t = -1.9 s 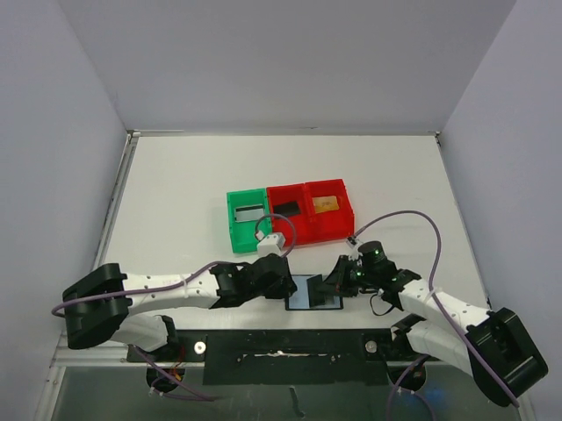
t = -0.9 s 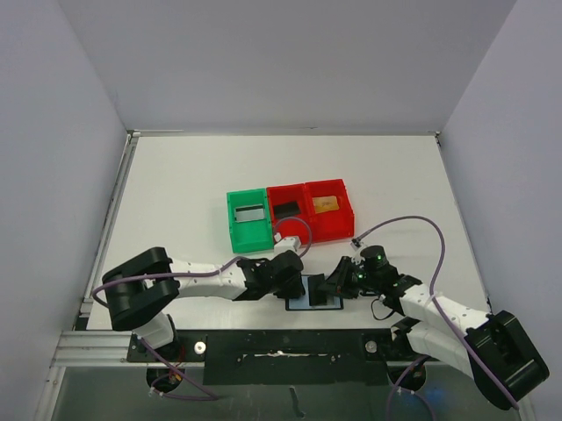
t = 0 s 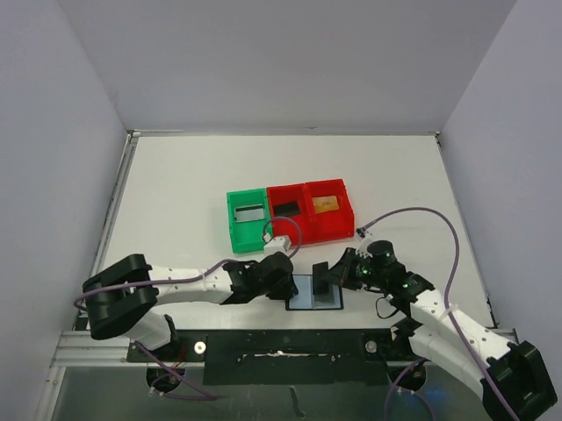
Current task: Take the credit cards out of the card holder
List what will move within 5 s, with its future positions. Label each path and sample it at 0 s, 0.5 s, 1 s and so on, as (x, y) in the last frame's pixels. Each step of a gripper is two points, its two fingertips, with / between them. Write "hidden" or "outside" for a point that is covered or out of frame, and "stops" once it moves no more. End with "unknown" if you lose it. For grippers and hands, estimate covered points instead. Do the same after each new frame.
black credit card: (321, 278) (335, 245) (317, 217) (286, 211) stops
robot's left gripper: (297, 292)/(298, 292) (247, 254)/(266, 251) (198, 233)/(218, 227) (191, 234)/(212, 228) stops
robot's right gripper: (322, 278)/(322, 278) (336, 246)/(336, 246) (321, 222)/(321, 222) (301, 206)/(301, 206) (291, 201)/(291, 201) (288, 205)/(288, 204) (286, 211)/(286, 202) (284, 214)/(286, 198) (283, 208)/(287, 202) (282, 212)/(285, 211) (280, 213)/(282, 212)

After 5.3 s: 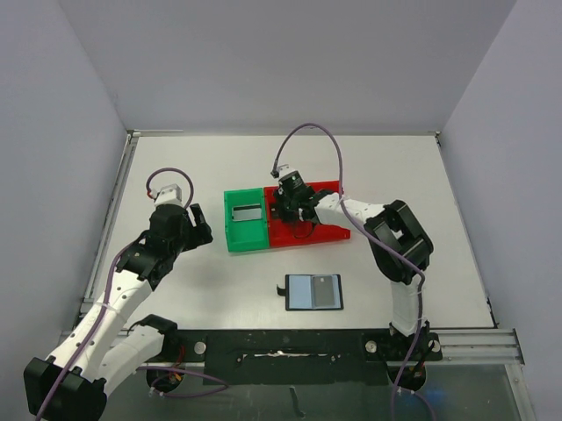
robot's left gripper: (187, 235)/(209, 228) (187, 235)/(209, 228) (187, 235)/(209, 229) (187, 235)/(209, 229) (191, 236)/(213, 230) (241, 253)/(260, 252) (267, 279)/(286, 279) (273, 288)/(282, 288) (277, 295)/(278, 295) stops
robot's right gripper: (280, 216)/(282, 215) (276, 215)/(277, 215) (275, 216)/(278, 215) (273, 212)/(278, 211) (280, 200)/(289, 198) (330, 230)/(357, 234) (320, 271)/(335, 276) (322, 284)/(333, 289) (322, 286)/(327, 288) (322, 280)/(332, 284) (326, 284)/(338, 288)

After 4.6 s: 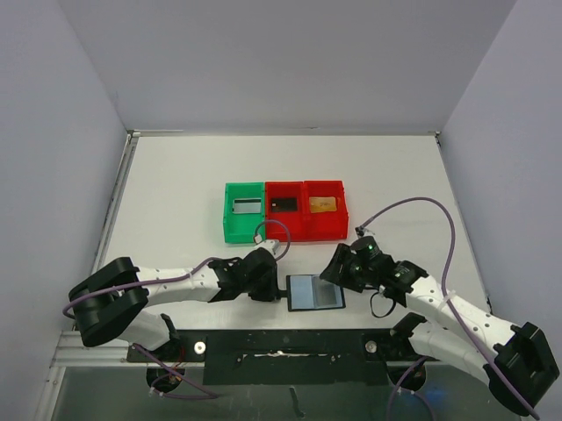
robot's right gripper: (322, 277)/(334, 282) (326, 286)/(338, 290) (332, 286)/(334, 286) (331, 284)/(332, 284) (330, 285)/(338, 286) (326, 288)/(337, 289) (332, 285)/(332, 285) (329, 284)/(329, 284) (325, 280)/(325, 280) (311, 280)/(314, 280) (311, 280)/(319, 280)

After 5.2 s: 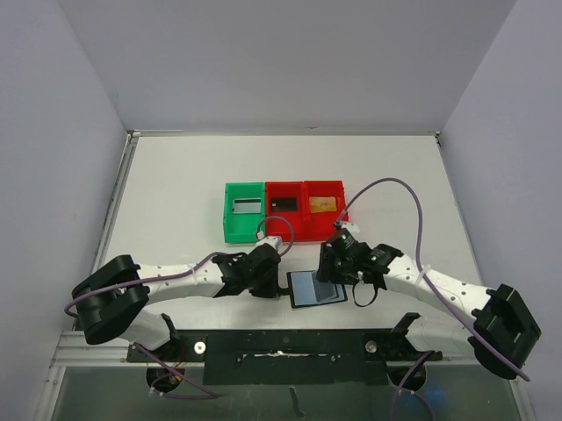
robot's left gripper: (279, 294)/(279, 294) (279, 294)/(279, 294) (279, 294)/(279, 294) (278, 294)/(278, 294) (278, 294)/(278, 294) (279, 293)/(279, 293) (272, 286)/(280, 286) (283, 279)/(292, 279) (299, 283)/(305, 283) (296, 291)/(296, 291) (296, 291)/(296, 291)
robot's right gripper: (319, 277)/(331, 278) (331, 278)/(345, 279) (321, 276)/(329, 277) (322, 272)/(337, 274) (326, 281)/(334, 282) (308, 282)/(313, 282) (297, 274)/(306, 274) (309, 272)/(318, 275) (309, 282)/(316, 284) stops

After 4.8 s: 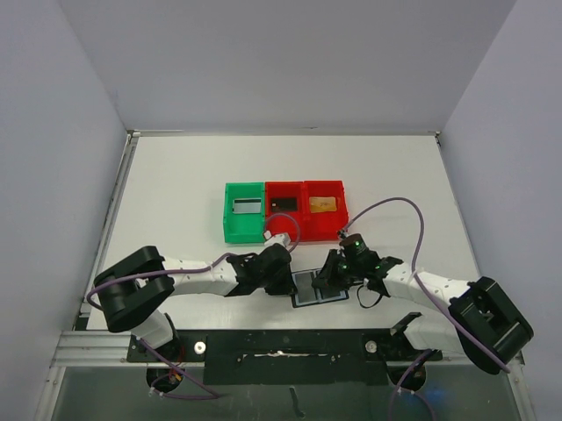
black card holder: (318, 287) (316, 288) (308, 291) stops
robot's left gripper: (296, 291)/(296, 291) (294, 291)/(294, 291) (281, 293)/(283, 293) (287, 284)/(296, 285) (293, 295)/(295, 295) (294, 295)/(294, 295) (293, 294)/(294, 295) (293, 294)/(294, 295) (291, 294)/(291, 294) (296, 286)/(301, 286) (295, 294)/(295, 294)

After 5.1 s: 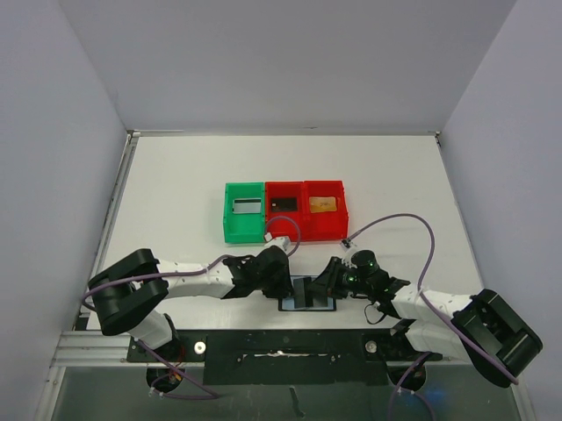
black credit card: (304, 292) (304, 292) (304, 292) (307, 291) (309, 286) (308, 287) (305, 290) (301, 289) (303, 267) (304, 241) (294, 218)
robot's left gripper: (294, 295)/(295, 295) (294, 294)/(294, 294) (294, 294)/(294, 294) (294, 294)/(294, 294) (291, 295)/(291, 295) (284, 291)/(286, 291) (275, 279)/(282, 278) (248, 270)/(261, 267) (204, 242)/(223, 235) (180, 236)/(201, 228) (176, 235)/(196, 227)
robot's right gripper: (307, 288)/(309, 289) (306, 291)/(307, 292) (305, 291)/(305, 291) (309, 291)/(309, 291) (312, 279)/(312, 279) (310, 289)/(310, 289) (309, 286)/(309, 286) (302, 288)/(302, 288) (306, 268)/(306, 268) (310, 242)/(310, 242) (290, 210)/(290, 210)

